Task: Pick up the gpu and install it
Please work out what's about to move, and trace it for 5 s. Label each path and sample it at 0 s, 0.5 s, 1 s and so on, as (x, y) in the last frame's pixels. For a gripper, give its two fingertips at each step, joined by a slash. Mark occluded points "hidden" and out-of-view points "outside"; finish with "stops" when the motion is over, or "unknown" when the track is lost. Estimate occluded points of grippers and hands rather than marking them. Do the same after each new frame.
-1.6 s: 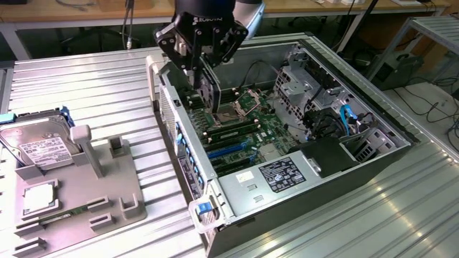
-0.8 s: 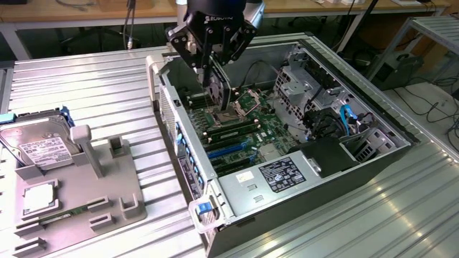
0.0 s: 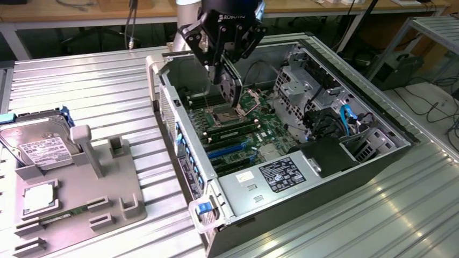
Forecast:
graphics card with black fan: (222, 70) (228, 68) (234, 67) (240, 65) (246, 64) (252, 63) (259, 61) (265, 60) (271, 58) stops
gripper: (225, 78)/(215, 80) (231, 77)/(221, 79) (237, 75)/(228, 77) (244, 74)/(235, 76) (250, 72)/(241, 74) (256, 71)/(248, 73) (262, 70)/(254, 72) (268, 68)/(260, 70) (274, 67)/(266, 69) stops

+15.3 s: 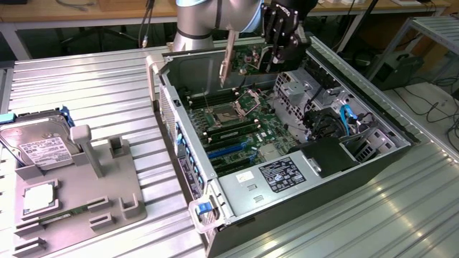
graphics card with black fan: (266, 59) (267, 59) (267, 60) (267, 62) (266, 65) (263, 70) (261, 74) (260, 76) (259, 78) stops
gripper: (267, 64)/(271, 70) (267, 65)/(271, 70) (266, 65)/(271, 71) (266, 67)/(271, 73) (265, 70)/(270, 76) (263, 74)/(268, 79) (262, 77)/(266, 83) (261, 79)/(266, 85) stops

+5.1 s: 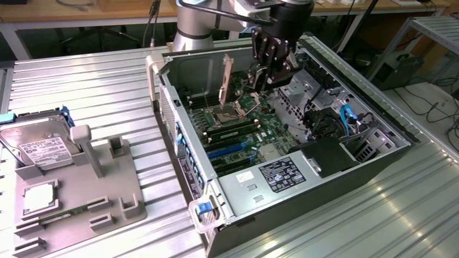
graphics card with black fan: (259, 80) (258, 82) (257, 83) (256, 84) (254, 86) (253, 88) (249, 91) (248, 92) (247, 94) (246, 96) (245, 98)
gripper: (262, 83)/(266, 88) (261, 84)/(266, 90) (260, 85)/(265, 91) (260, 86)/(264, 92) (257, 88)/(261, 94) (257, 90)/(261, 96) (252, 92)/(256, 98) (251, 94)/(255, 100) (249, 95)/(253, 102) stops

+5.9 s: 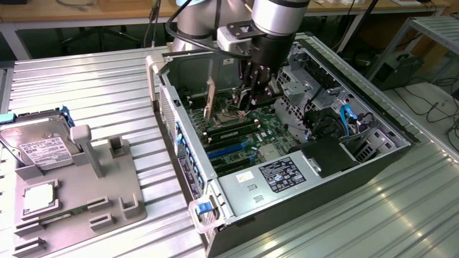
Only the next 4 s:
graphics card with black fan: (244, 101) (244, 102) (244, 103) (244, 105) (245, 106) (245, 107) (242, 108) (242, 110) (242, 113)
gripper: (246, 102)/(250, 108) (246, 103)/(250, 109) (245, 104)/(249, 110) (246, 105)/(249, 111) (246, 106)/(250, 113) (246, 107)/(250, 114) (244, 108)/(248, 115) (245, 111)/(249, 117) (244, 112)/(248, 119)

